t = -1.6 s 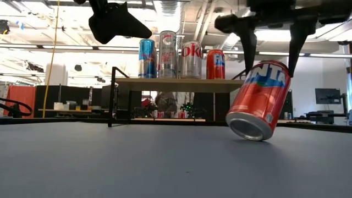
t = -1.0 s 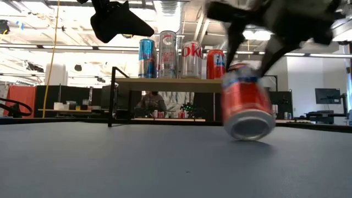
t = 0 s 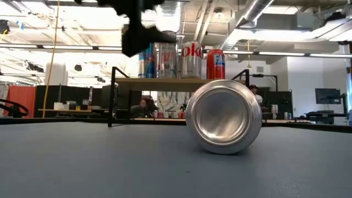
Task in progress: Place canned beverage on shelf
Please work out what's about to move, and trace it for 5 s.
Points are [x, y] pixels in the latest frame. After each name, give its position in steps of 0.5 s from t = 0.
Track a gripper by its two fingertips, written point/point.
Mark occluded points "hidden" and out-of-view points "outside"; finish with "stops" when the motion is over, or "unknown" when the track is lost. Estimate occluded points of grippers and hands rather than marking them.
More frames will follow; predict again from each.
red Fanta can: [223, 117] [223, 117] [223, 117] [235, 117] [257, 117] [275, 110] [242, 74] [208, 38] [195, 61] [208, 95] [211, 94]
robot's left gripper: [178, 36]/outside [176, 53]/[191, 18] [185, 79]/[212, 51] [210, 110]/[251, 82] [228, 126]/[274, 97] [267, 117]/[308, 81] [276, 82]/[315, 49] [211, 30]/[227, 8] [189, 50]/[202, 42] [200, 89]/[217, 87] [204, 104]/[225, 99]

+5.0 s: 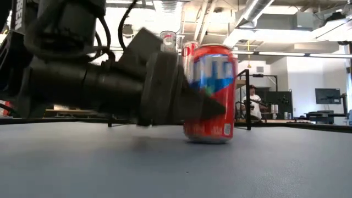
red Fanta can: [211, 94] [208, 93] [204, 93] [222, 92] [246, 90] [271, 89] [295, 87] [313, 86] stops
robot's left gripper: [204, 104]/[225, 99] [201, 103]/[223, 100] [185, 92]/[207, 93] [192, 101]/[212, 95] [212, 109]/[229, 88] [234, 114]/[254, 90] [256, 100]/[279, 66] [259, 109]/[282, 84] [191, 47]/[184, 3] [158, 12]/outside [157, 12]/outside
robot's right gripper: outside outside outside outside/[249, 4] outside/[264, 14] outside/[249, 19] outside/[255, 15] outside/[296, 5] outside/[293, 12] outside/[273, 26] outside/[270, 35]

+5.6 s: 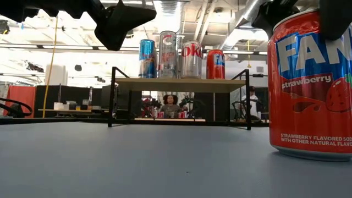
red Fanta can: [313, 86] [307, 74] [291, 62] [244, 50] [225, 49] [224, 55] [222, 59] stops
robot's left gripper: [157, 12]/outside [157, 13]/outside [157, 13]/outside [157, 13]/outside [157, 15]/outside [160, 21]/outside [164, 25]/outside [164, 27]/outside stops
robot's right gripper: [321, 44]/[276, 70] [308, 47]/[277, 67] [296, 25]/[273, 46] [243, 33]/[239, 43] [224, 33]/[223, 39] [223, 45]/[222, 48] [222, 49]/[221, 51] [222, 49]/[221, 52] [224, 52]/[223, 52] [226, 46]/[226, 44] [215, 21]/[215, 22]

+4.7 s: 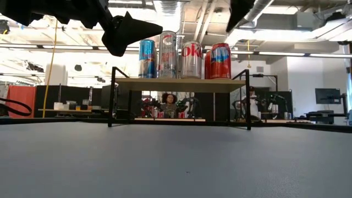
robot's left gripper: [164, 27]/outside [163, 32]/outside [162, 37]/[155, 2] [162, 37]/[155, 2] [162, 37]/[155, 2] [162, 37]/[155, 3] [162, 37]/[156, 2] [162, 38]/[158, 5] [162, 41]/[158, 9] [167, 47]/[168, 20] [167, 50]/[169, 24]
robot's right gripper: [227, 34]/[227, 34] [210, 35]/[210, 34] [212, 48]/[212, 44] [220, 49]/[217, 46] [226, 48]/[220, 44] [226, 28]/[224, 27] [229, 55]/[231, 52] [225, 65]/[228, 61] [231, 57]/[234, 54] [235, 44]/[241, 43] [231, 65]/[232, 65]

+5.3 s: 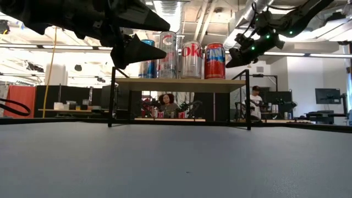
robot's left gripper: [167, 52]/[171, 27] [168, 53]/[172, 29] [168, 54]/[172, 31] [168, 53]/[172, 29] [168, 53]/[172, 27] [162, 17]/outside outside outside outside outside [49, 16]/outside
robot's right gripper: [227, 66]/[227, 66] [219, 72]/[219, 72] [220, 68]/[220, 68] [232, 51]/[232, 51] [222, 57]/[222, 57] [239, 31]/[239, 31] outside outside [292, 5]/[292, 5] [281, 36]/[281, 36] [279, 50]/[279, 50]

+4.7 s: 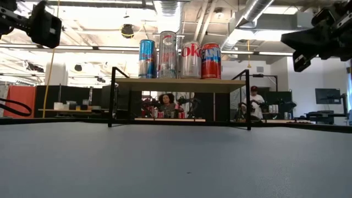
robot's left gripper: [45, 5]/outside [62, 30]/[10, 0] [48, 11]/outside [47, 25]/outside [45, 35]/outside stops
robot's right gripper: [281, 39]/[281, 39] [279, 50]/[279, 50] stops

